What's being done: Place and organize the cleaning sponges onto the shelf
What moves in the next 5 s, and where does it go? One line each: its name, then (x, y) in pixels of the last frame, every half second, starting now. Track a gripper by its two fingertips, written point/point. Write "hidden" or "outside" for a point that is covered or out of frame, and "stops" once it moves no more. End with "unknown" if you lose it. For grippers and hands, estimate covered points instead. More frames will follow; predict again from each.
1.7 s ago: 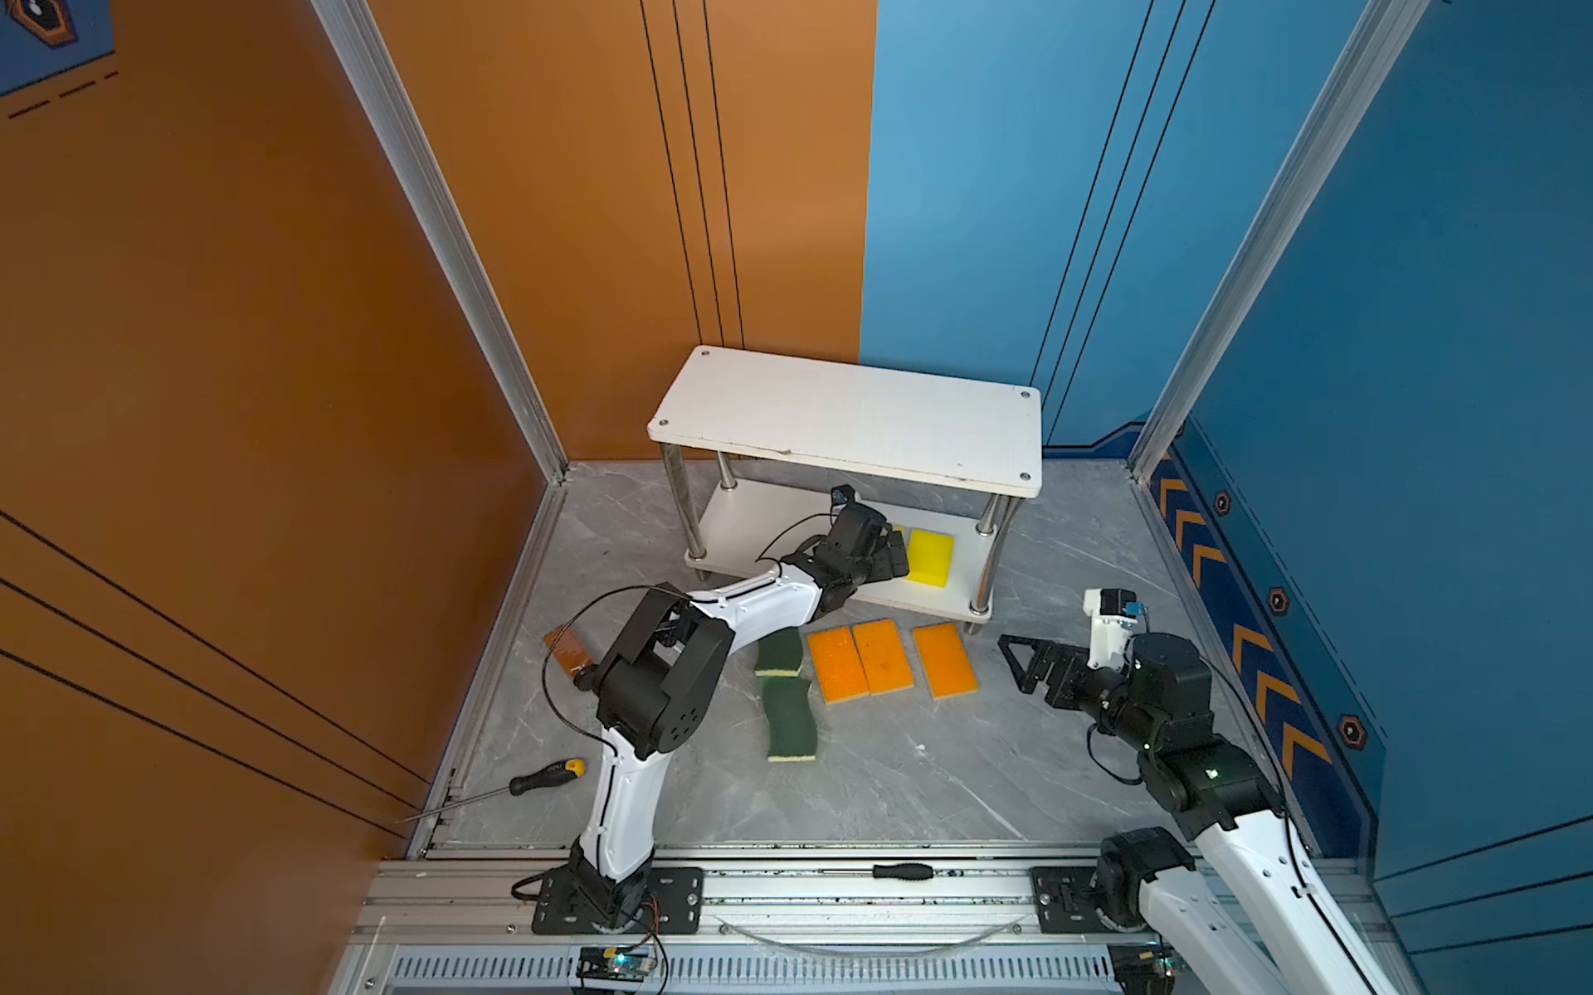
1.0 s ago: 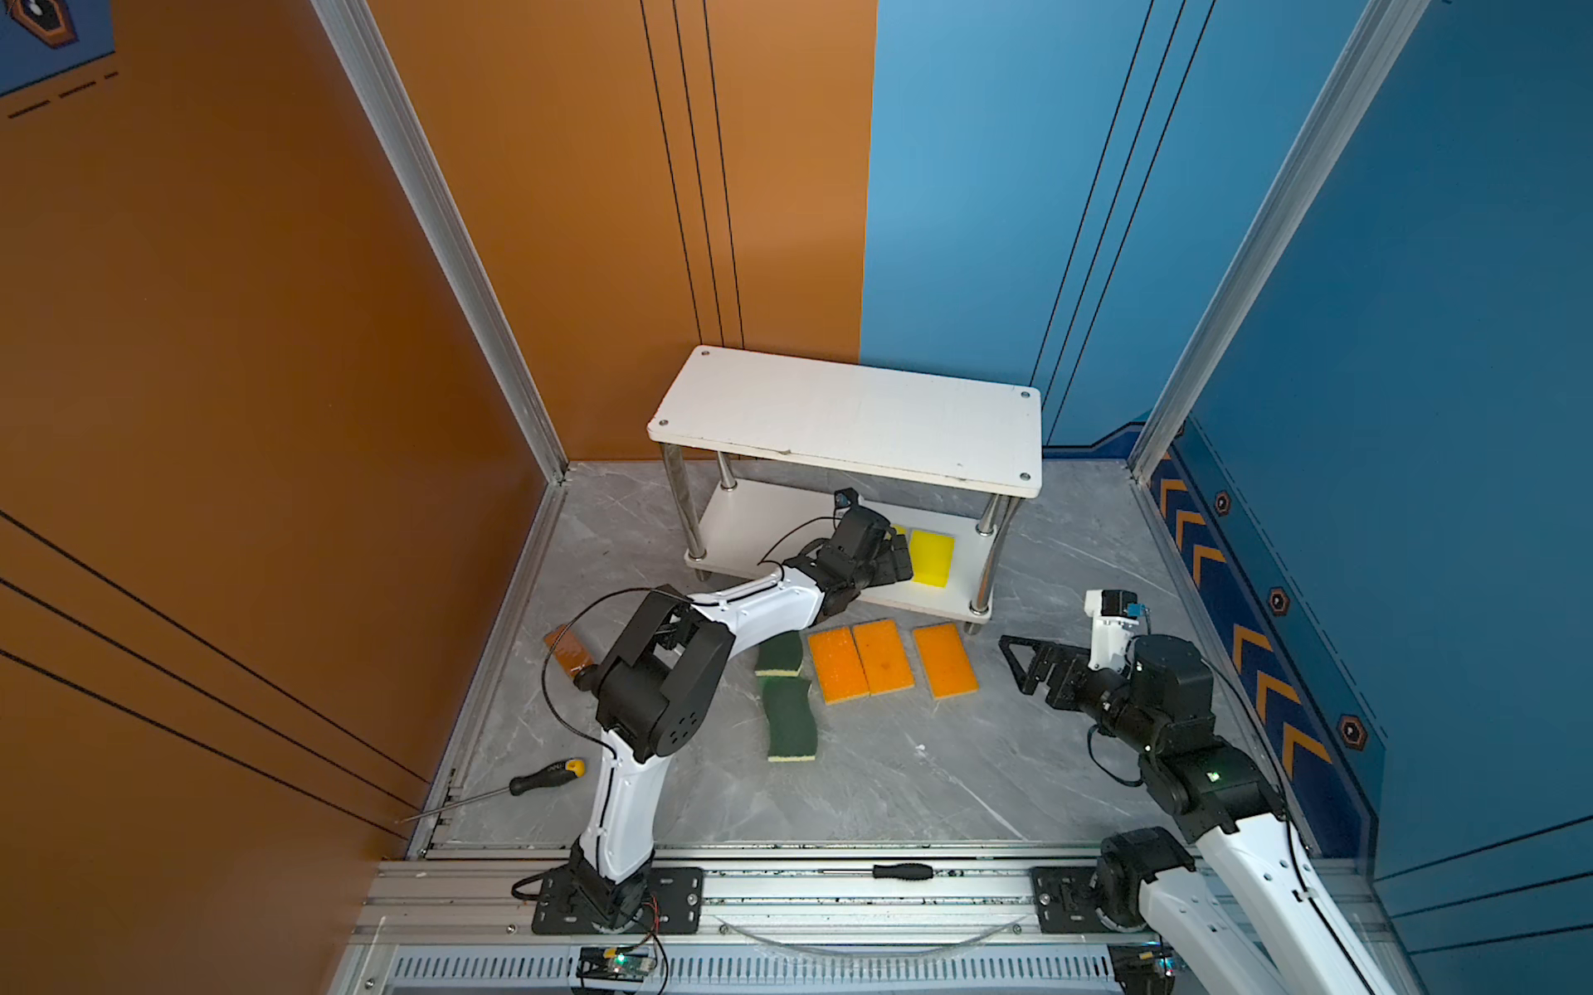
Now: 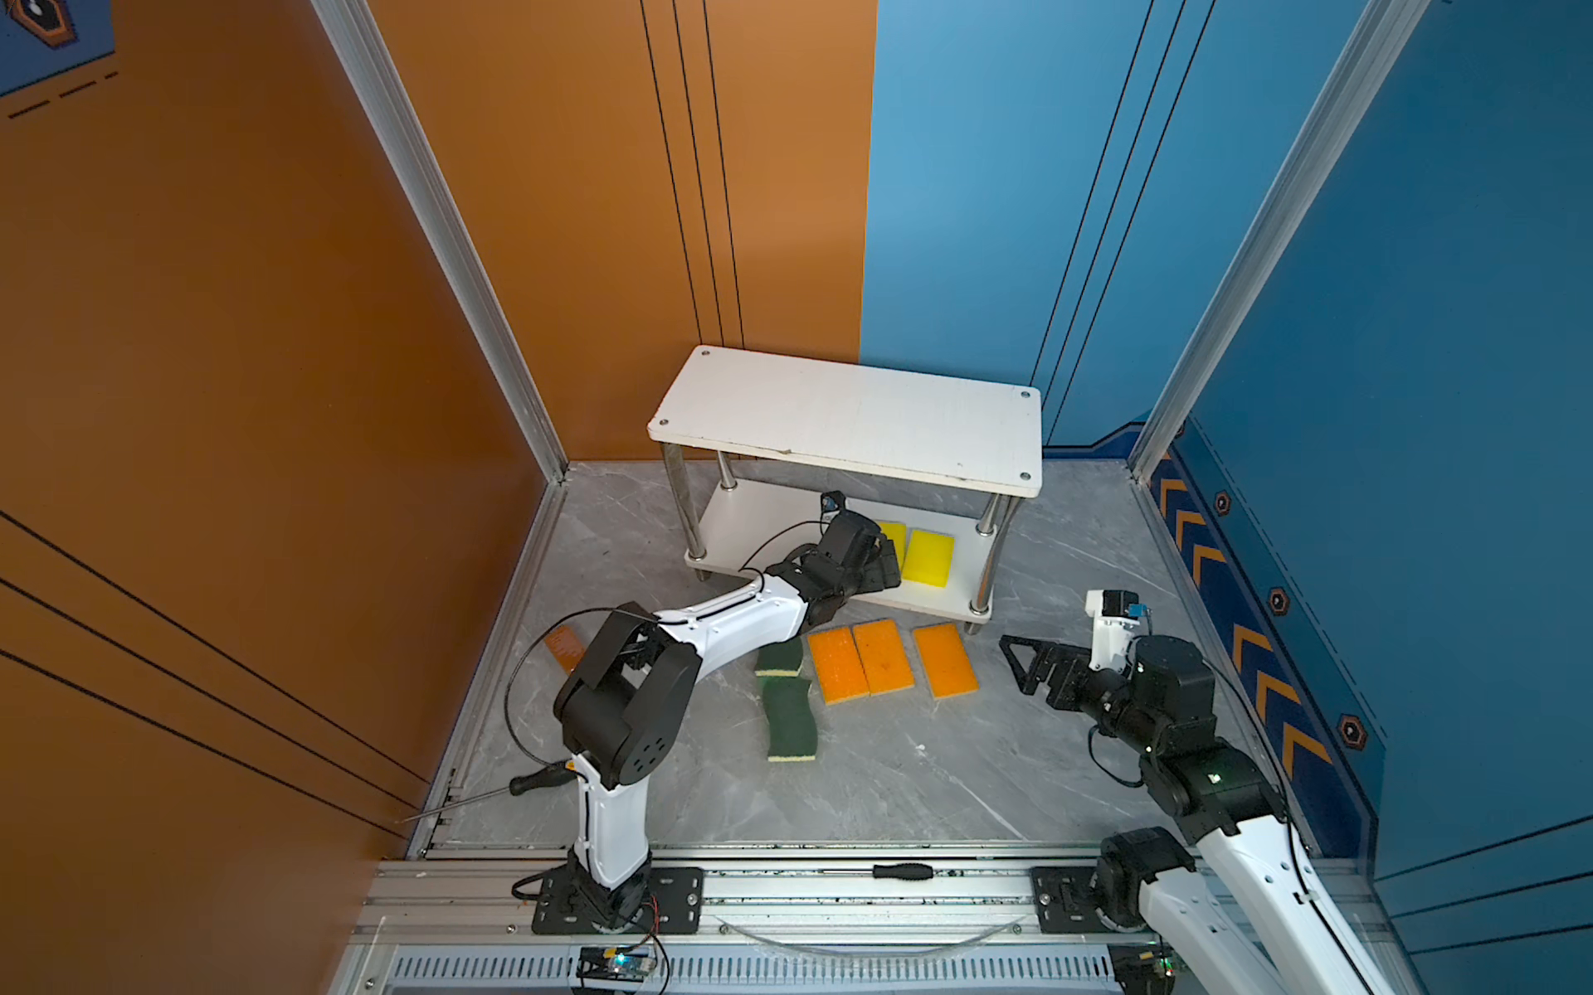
robot's left gripper: (837, 564)/(892, 555) (797, 581)/(859, 576) (748, 677)/(812, 669) (753, 711)/(817, 703) (750, 726)/(814, 717) (756, 726)/(819, 718) (761, 728)/(816, 721) (768, 726)/(811, 721) (773, 715)/(813, 713) (787, 672)/(828, 674) (784, 614)/(824, 619)
robot's right gripper: (1006, 641)/(1057, 649) (1006, 640)/(1055, 650) (973, 645)/(1020, 650) (935, 671)/(983, 668) stops

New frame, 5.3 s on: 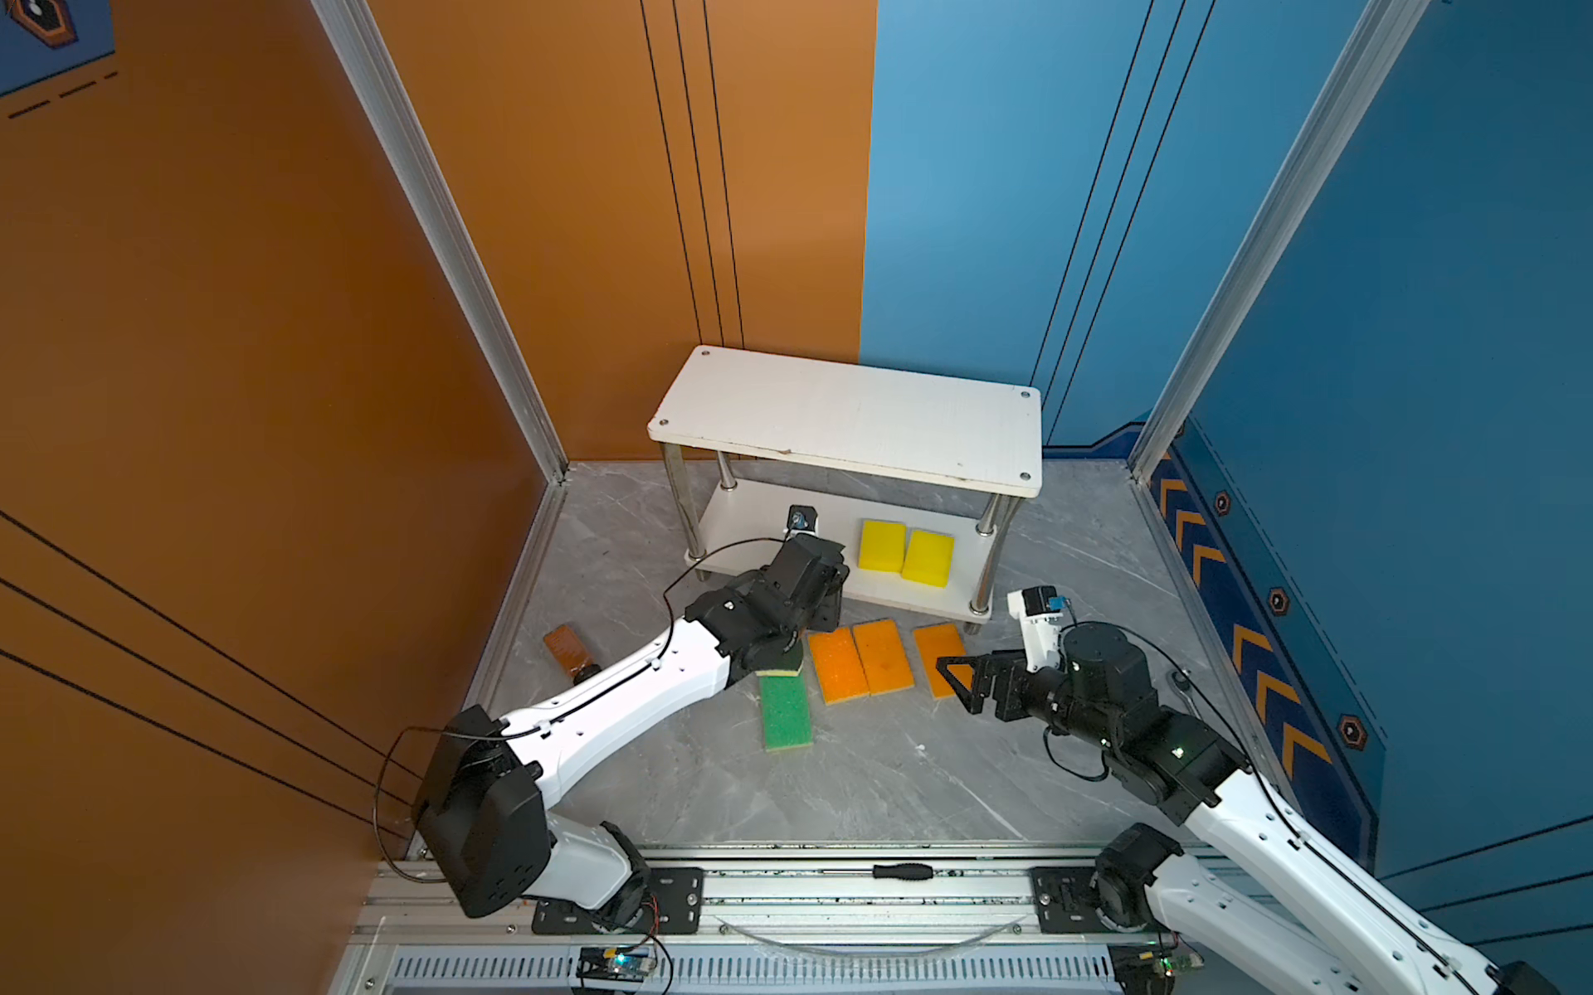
robot's left gripper: (793, 579)/(833, 584) (810, 554)/(848, 560) (814, 544)/(849, 548) (815, 535)/(850, 538) (817, 531)/(852, 533) (816, 537)/(852, 539) (809, 542)/(845, 543) (811, 544)/(849, 546) (810, 544)/(851, 546) (806, 536)/(851, 537) (796, 537)/(853, 538)

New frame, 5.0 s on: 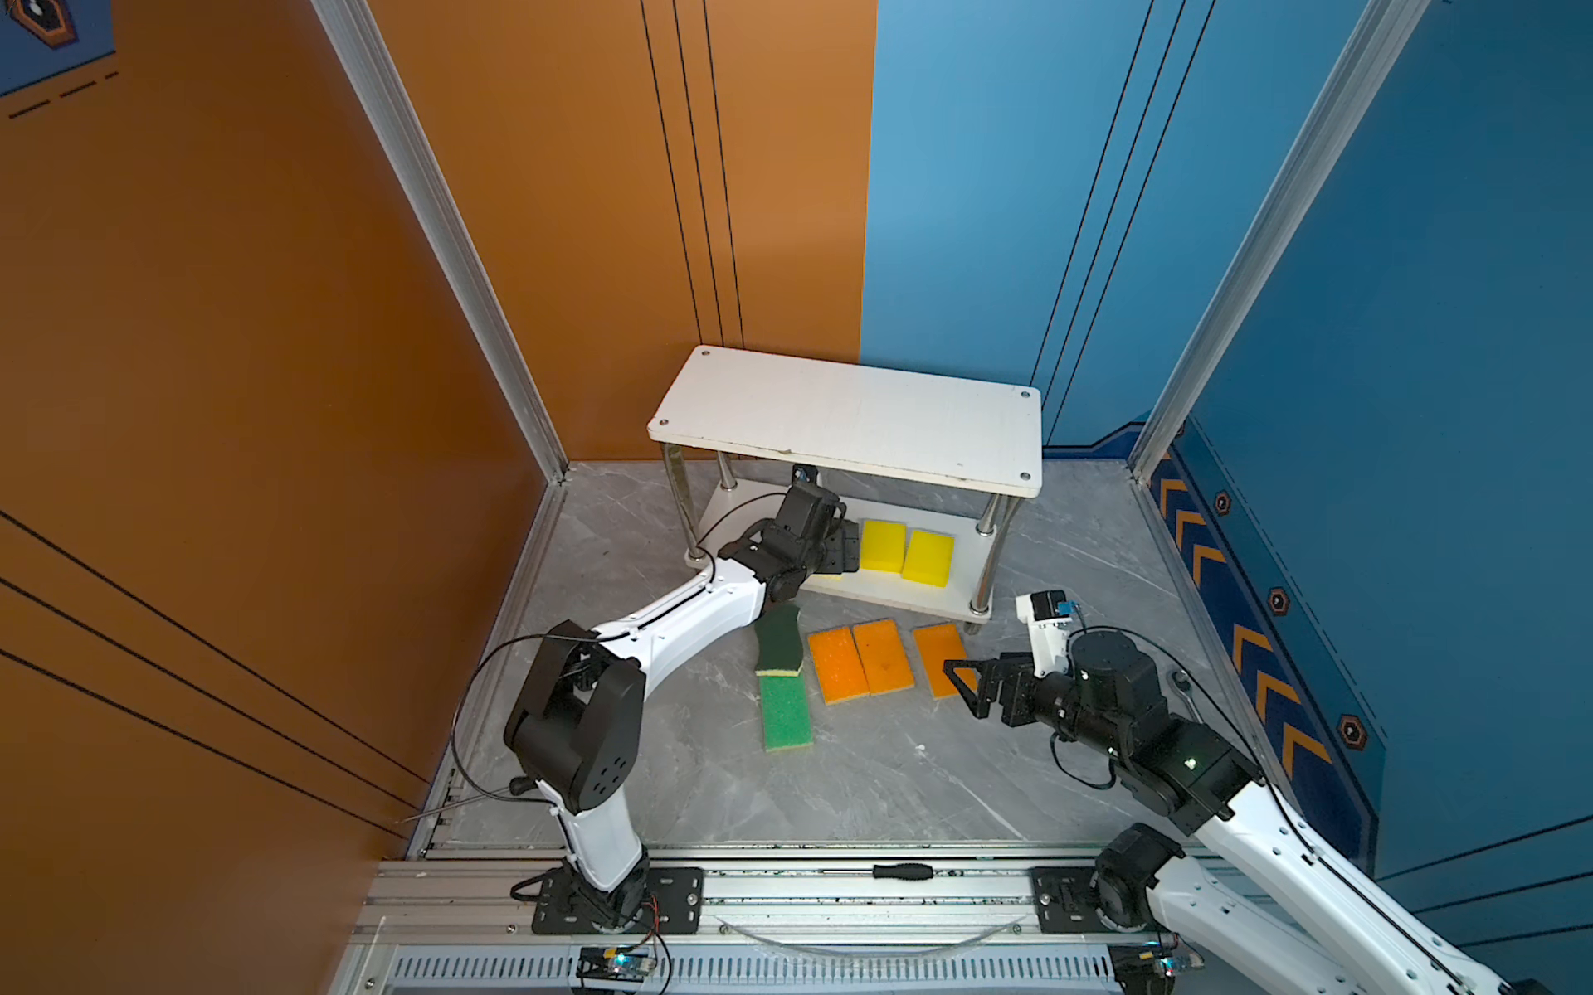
robot's left gripper: (796, 537)/(853, 538) (777, 577)/(838, 579) (749, 632)/(809, 632) (747, 651)/(808, 651) (755, 651)/(816, 651) (755, 653)/(815, 653) (755, 653)/(814, 653) (755, 650)/(813, 648) stops
robot's right gripper: (948, 665)/(1000, 658) (941, 662)/(990, 654) (932, 665)/(979, 655) (926, 665)/(973, 657) stops

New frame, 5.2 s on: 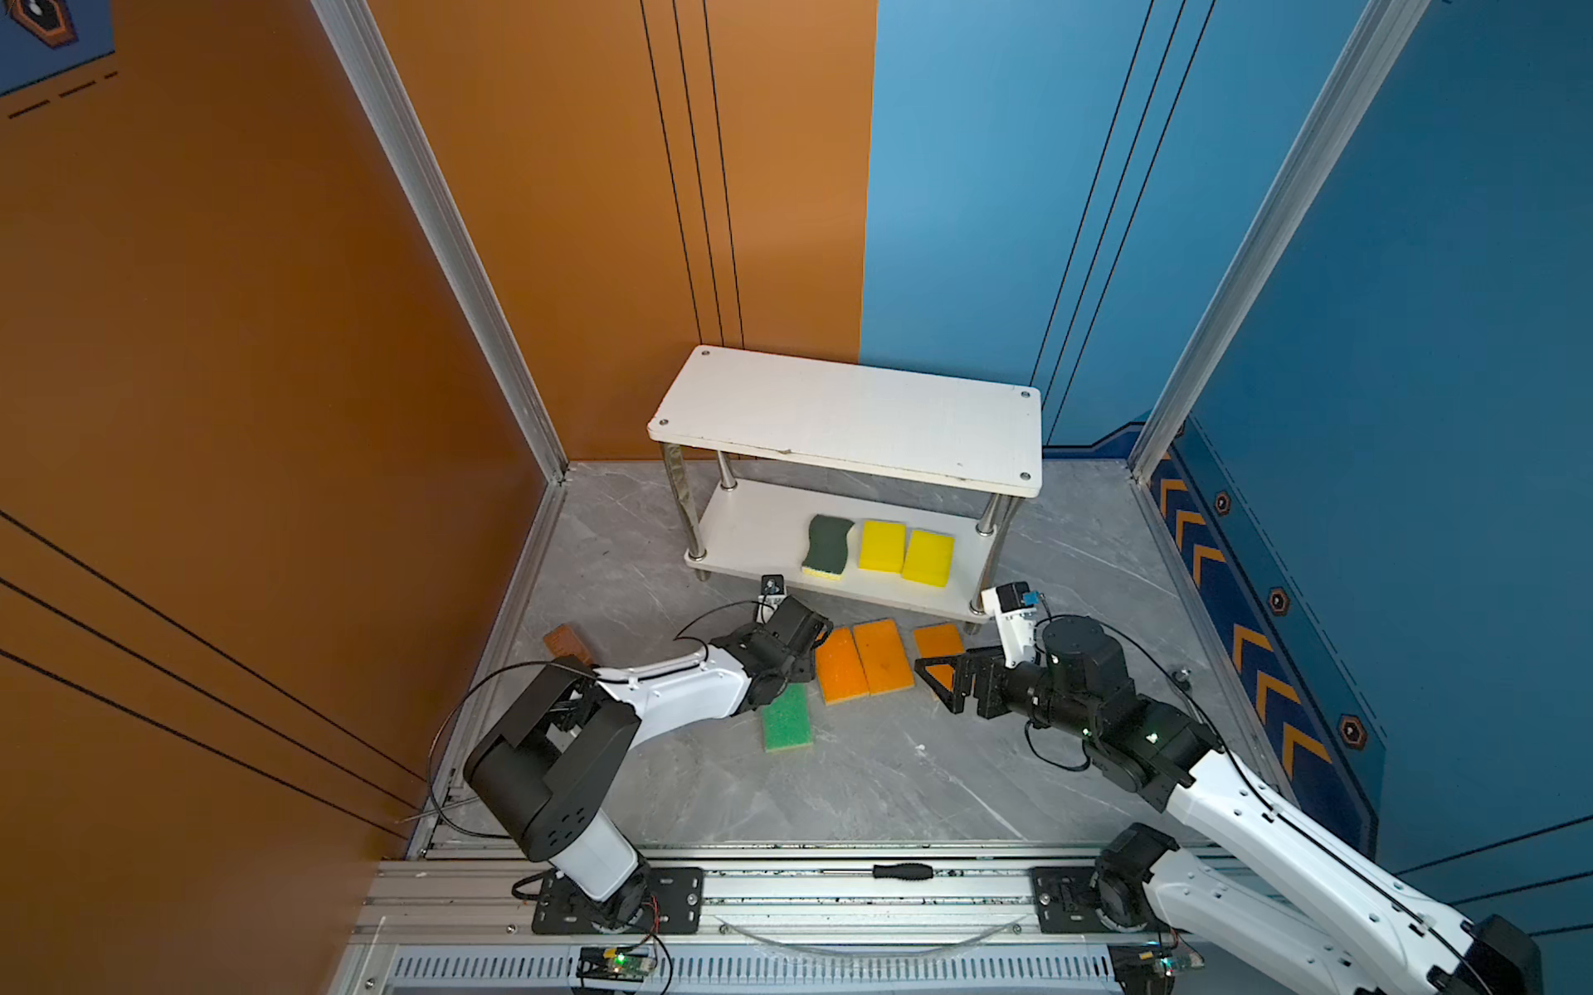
dark green wavy sponge: hidden hidden hidden hidden (772, 604) (768, 579) (768, 559) (770, 545) (772, 532) stops
robot's left gripper: (760, 648)/(802, 647) (759, 644)/(802, 644) (755, 640)/(797, 640) (748, 635)/(790, 636) (745, 622)/(788, 625) (737, 591)/(781, 594) (736, 570)/(777, 573) (743, 550)/(782, 553) (751, 543)/(790, 547) stops

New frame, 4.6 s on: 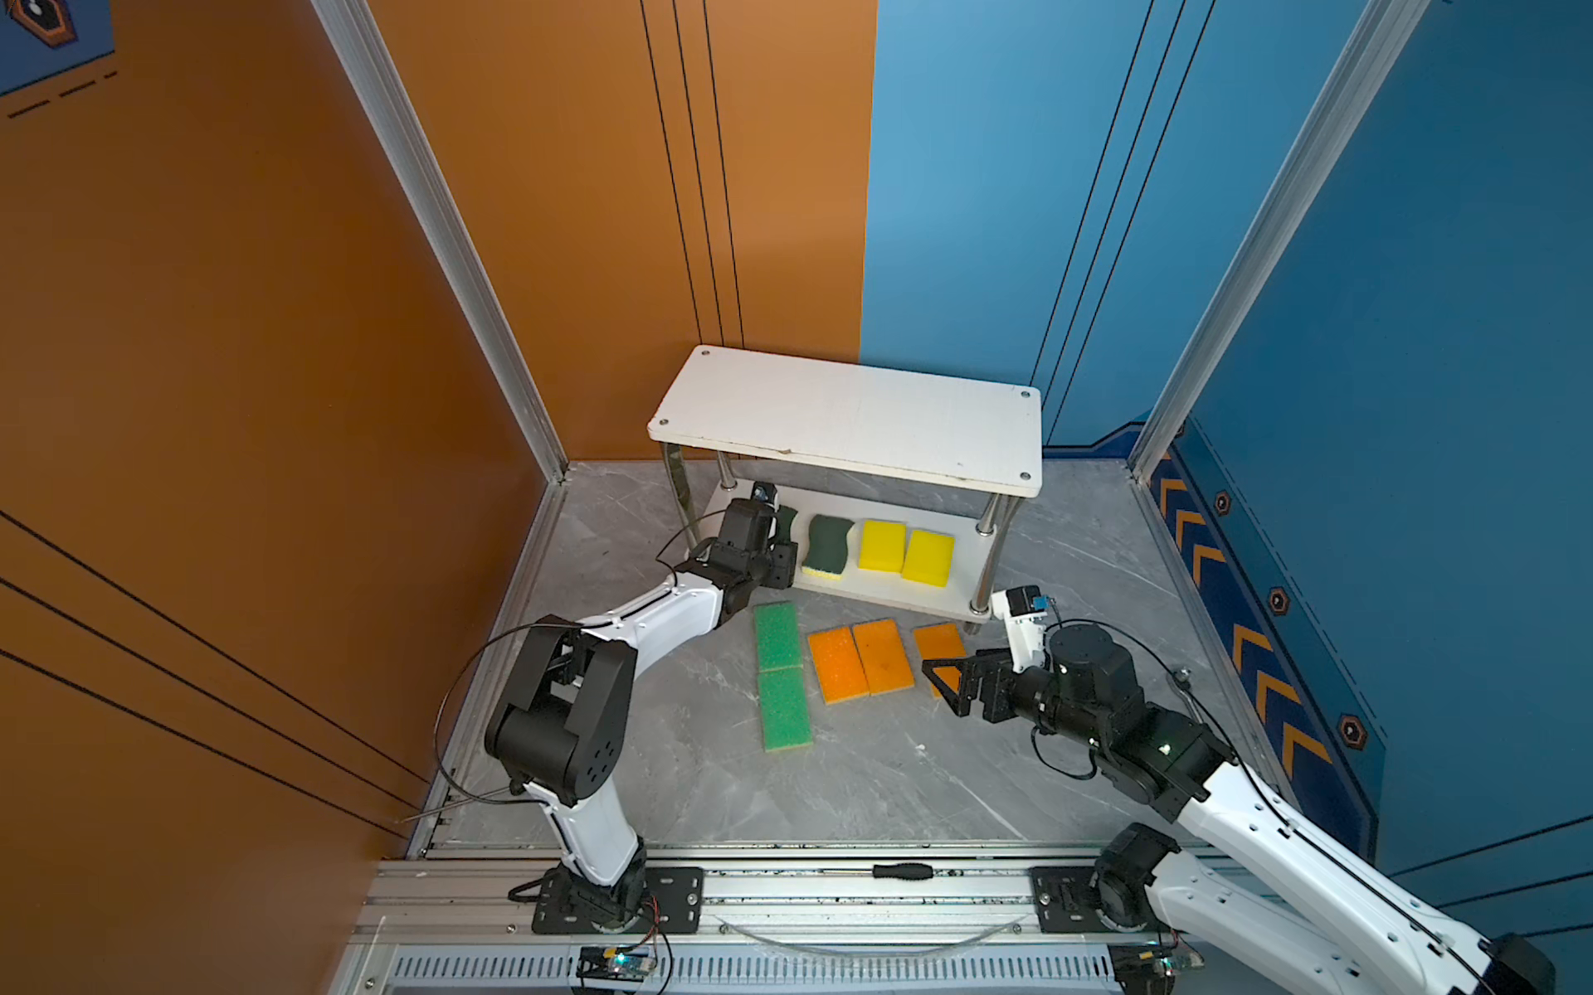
robot's left gripper: (753, 546)/(791, 552) (755, 540)/(792, 546) (754, 543)/(793, 549) (754, 544)/(793, 550) (754, 546)/(793, 552) (748, 545)/(789, 551) (746, 545)/(789, 551) (742, 542)/(793, 550) (736, 531)/(792, 538) (740, 530)/(800, 539) (740, 589)/(802, 595)

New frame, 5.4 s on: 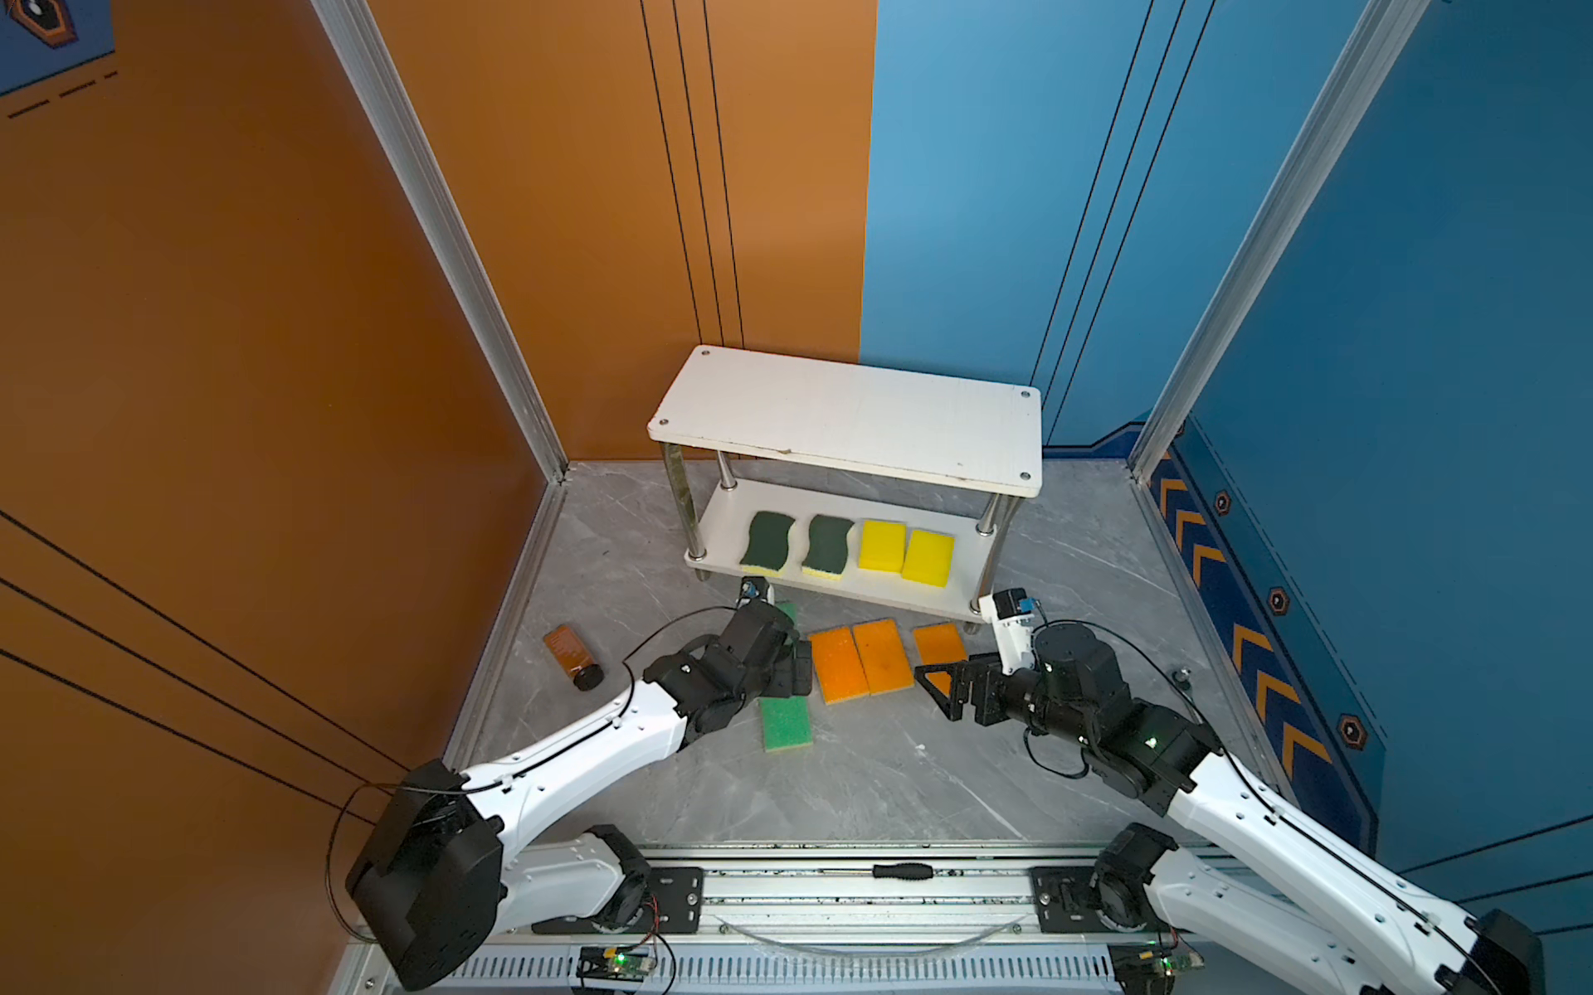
bright green rectangular sponge: (784, 709) (784, 709) (784, 709) (784, 709) (784, 709) (784, 709) (784, 709) (784, 709) (792, 703) (794, 697) (806, 677)
robot's left gripper: (746, 654)/(807, 656) (736, 702)/(798, 693) (737, 713)/(798, 702) (745, 720)/(806, 710) (756, 723)/(816, 713) (760, 725)/(821, 716) (754, 730)/(811, 724) (757, 731)/(803, 727) (763, 727)/(801, 725) (765, 718)/(801, 718) (781, 694)/(819, 695)

